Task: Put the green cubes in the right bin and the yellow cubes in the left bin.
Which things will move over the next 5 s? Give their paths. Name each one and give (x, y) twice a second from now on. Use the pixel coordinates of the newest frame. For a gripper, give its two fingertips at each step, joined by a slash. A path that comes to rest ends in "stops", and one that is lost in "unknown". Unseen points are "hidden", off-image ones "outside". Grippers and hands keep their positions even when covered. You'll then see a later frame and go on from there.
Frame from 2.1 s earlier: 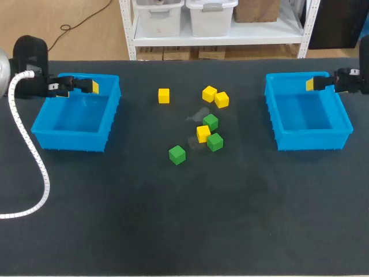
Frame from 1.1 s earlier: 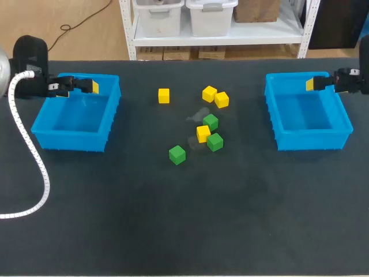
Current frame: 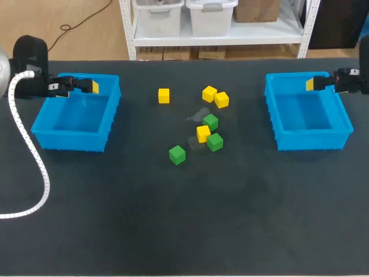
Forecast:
green cube: (215, 142) (215, 142) (215, 142) (215, 142) (215, 142) (215, 142) (215, 142) (216, 142) (225, 132) (261, 101) (305, 101)
robot's right gripper: (308, 87)/(335, 89) (308, 87)/(335, 89) (290, 78)/(316, 72) (243, 105)/(269, 92) (223, 124)/(248, 109) (212, 135)/(237, 117) (209, 145)/(234, 128) (207, 152)/(229, 135) (214, 140)/(223, 134) (256, 95)/(267, 91) (301, 102)/(314, 100)

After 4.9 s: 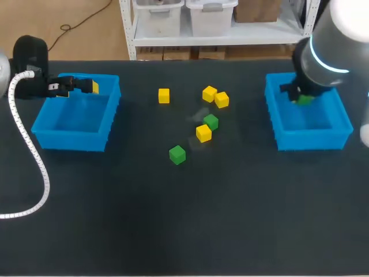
green cube: (304, 98) (307, 115) (307, 115) hidden hidden hidden hidden hidden (307, 115) (309, 113) (309, 113)
green cube: (177, 155) (177, 155) (177, 155) (177, 155) (177, 155) (189, 140) (204, 121) (219, 102) (296, 83) (294, 121) (291, 125)
robot's right gripper: (296, 99)/(308, 97) (284, 94)/(313, 89) (219, 114)/(247, 96) (185, 140)/(207, 117) (169, 163)/(192, 139) (169, 167)/(191, 145) (173, 151)/(183, 142) (212, 97)/(222, 91) (291, 78)/(303, 76) (295, 90)/(316, 87) (296, 62)/(327, 45)

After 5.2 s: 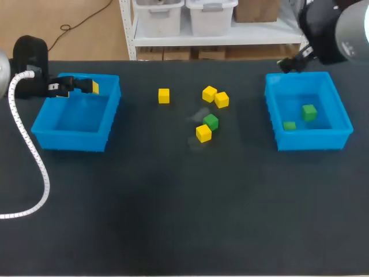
green cube: (210, 122) (210, 122) (210, 122) (210, 122) (210, 122) (210, 122) hidden hidden hidden hidden (296, 79)
robot's right gripper: (281, 64)/(309, 41) (236, 90)/(249, 57) (227, 119)/(224, 84) (229, 127)/(211, 98) (226, 133)/(205, 108) (222, 136)/(203, 112) (224, 140)/(205, 115) (220, 132)/(213, 122) (221, 119)/(216, 108) (258, 78)/(259, 66) (302, 84)/(308, 73)

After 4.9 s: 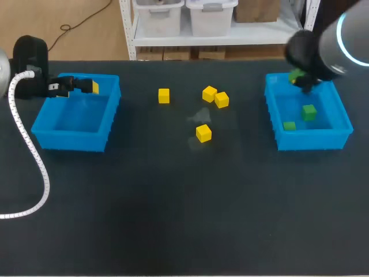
green cube: (309, 113) (312, 112) (315, 112) stops
green cube: (297, 77) (292, 90) (287, 103) (284, 114) stops
yellow cube: (204, 133) (204, 133) (204, 133) (204, 133) (204, 133) (204, 133) (204, 133) (204, 133) (202, 133) (188, 123) (150, 93)
robot's left gripper: (69, 94)/(96, 91) (69, 94)/(96, 91) (69, 94)/(96, 91) (83, 83)/(109, 91) (136, 85)/(159, 104) (171, 97)/(189, 118) (187, 110)/(205, 129) (188, 116)/(206, 134) (189, 118)/(209, 137) (189, 125)/(199, 132) (148, 90)/(156, 96)
robot's right gripper: (296, 80)/(302, 69) (304, 87)/(314, 79) (292, 89)/(323, 77) stops

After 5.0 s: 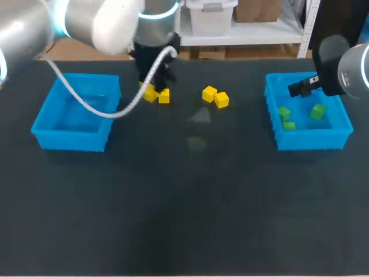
yellow cube: (150, 93) (93, 106) (72, 123) (69, 127) stops
robot's left gripper: (148, 90)/(156, 96) (81, 95)/(93, 99) (69, 97)/(98, 107) (115, 81)/(143, 95) (148, 97)/(175, 108) (156, 97)/(182, 109) (153, 91)/(181, 101) (145, 100)/(173, 107) (150, 95)/(178, 102) (155, 99)/(178, 105) (165, 98)/(168, 99)

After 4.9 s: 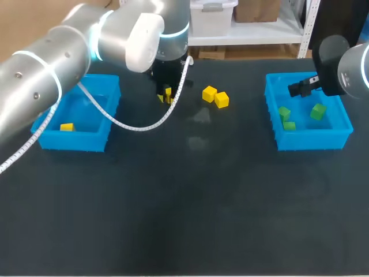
yellow cube: (168, 95) (169, 91) (170, 91) (170, 91) (170, 91) (170, 91) (170, 91) (158, 81) (138, 66) (120, 67) (105, 91)
robot's left gripper: (164, 101)/(170, 102) (163, 94)/(164, 95) (154, 86)/(172, 99) (152, 80)/(174, 96) (160, 82)/(179, 99) (160, 84)/(180, 101) (160, 84)/(178, 101) (166, 87)/(175, 97) (153, 75)/(160, 82) (97, 61)/(107, 65) (75, 90)/(85, 94)

